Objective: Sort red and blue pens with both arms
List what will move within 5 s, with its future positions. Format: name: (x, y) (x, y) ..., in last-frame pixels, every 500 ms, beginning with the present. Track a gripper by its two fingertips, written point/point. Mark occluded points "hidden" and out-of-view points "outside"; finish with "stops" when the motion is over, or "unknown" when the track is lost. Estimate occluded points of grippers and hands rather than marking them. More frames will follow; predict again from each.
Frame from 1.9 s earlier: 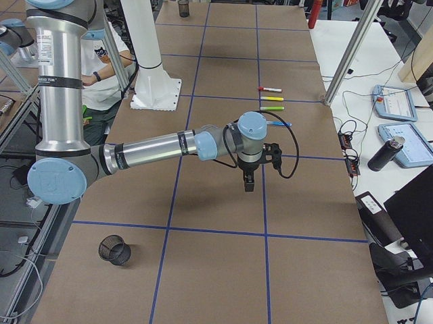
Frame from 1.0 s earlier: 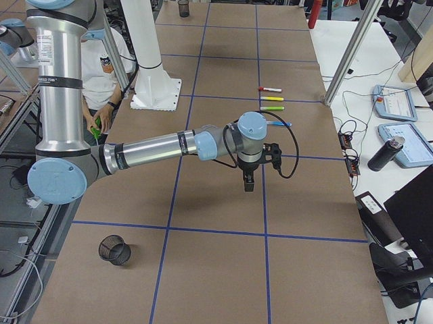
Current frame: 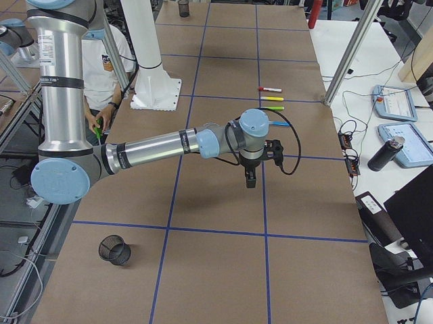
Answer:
robot's left gripper: (249, 0)/(247, 5) (250, 1)/(248, 6) (250, 5)/(248, 10) (253, 14)/(250, 18) (261, 31)/(258, 36) (270, 55)/(267, 61) (277, 74)/(275, 82) (280, 82)/(278, 89) (279, 86)/(278, 91) (277, 88)/(276, 93) (277, 89)/(276, 93)
robot's right gripper: (247, 165)/(249, 185) (249, 162)/(253, 182) (247, 161)/(252, 181) stops

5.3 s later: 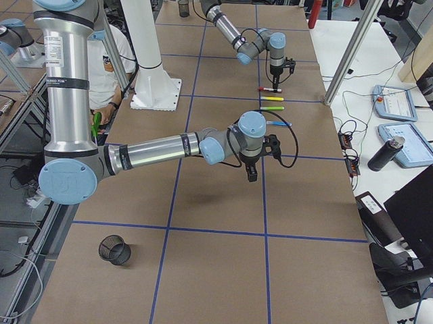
red and white pen: (270, 89) (270, 85) (271, 81) (271, 77) (265, 56) (258, 34) hidden hidden hidden hidden hidden
robot's left gripper: (276, 89)/(275, 94) (276, 91)/(276, 92) (278, 89)/(278, 90) (277, 78)/(277, 80) (277, 65)/(277, 66) (271, 38)/(271, 39) (250, 13)/(250, 14) outside outside outside outside
robot's right gripper: (246, 159)/(251, 178) (246, 160)/(250, 179) (247, 159)/(252, 178) (253, 155)/(259, 174) (254, 154)/(260, 174) (254, 155)/(259, 174) (255, 154)/(260, 174) stops

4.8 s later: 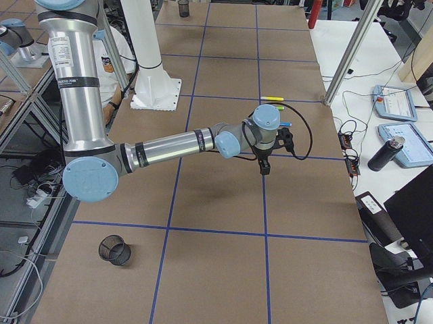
robot's right gripper: (257, 153)/(263, 172) (257, 154)/(263, 173) (258, 153)/(263, 172) (258, 151)/(263, 170) (260, 148)/(264, 167) (260, 148)/(264, 167) (260, 148)/(264, 167) (259, 148)/(264, 167) (259, 148)/(263, 167) (260, 147)/(264, 165) (267, 134)/(268, 150)

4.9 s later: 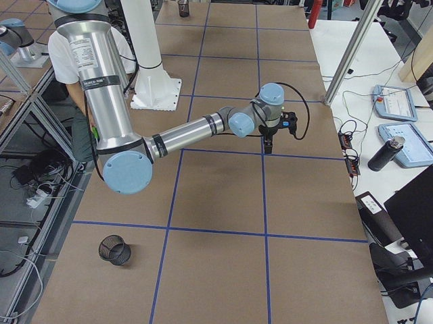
blue pen: (279, 124) (279, 124) (279, 124) (279, 124) (279, 124) (279, 124) (275, 134) (272, 144) (263, 162) (245, 198) (209, 230)
robot's right gripper: (266, 136)/(267, 153) (278, 123)/(277, 137) (285, 117)/(285, 130) (284, 115)/(283, 127) (280, 120)/(280, 129) (280, 124)/(279, 127) (284, 121)/(284, 123) (283, 132)/(282, 134) (264, 162)/(263, 165) (247, 198)/(246, 201) (213, 229)/(211, 234)

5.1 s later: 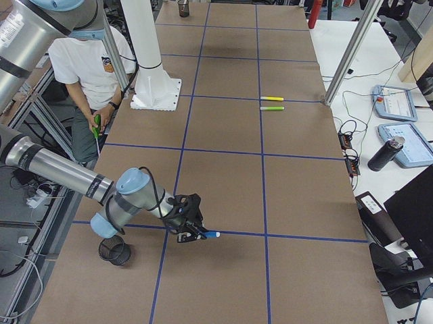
blue pen: (204, 235) (172, 236) (139, 238) (126, 238) (122, 239) (120, 242) (118, 246) stops
robot's right gripper: (207, 234)/(205, 239) (166, 248)/(164, 253) (143, 238)/(142, 243) (132, 233)/(130, 238) (128, 235)/(127, 240) (126, 237)/(124, 242) (123, 240)/(122, 245) (124, 235)/(118, 250) (134, 235)/(125, 261) (173, 245)/(167, 276) (241, 218)/(244, 245)

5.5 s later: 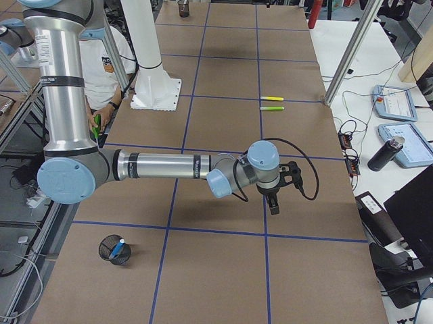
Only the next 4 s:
robot's left gripper: (270, 5)/(268, 10) (267, 10)/(266, 16) (262, 11)/(261, 16) (252, 8)/(250, 12) (249, 6)/(247, 11) (249, 6)/(246, 10) (250, 5)/(248, 9) stops
robot's right gripper: (268, 188)/(274, 210) (271, 175)/(278, 194) (268, 174)/(274, 193) (262, 179)/(266, 199) (256, 180)/(259, 201) stops

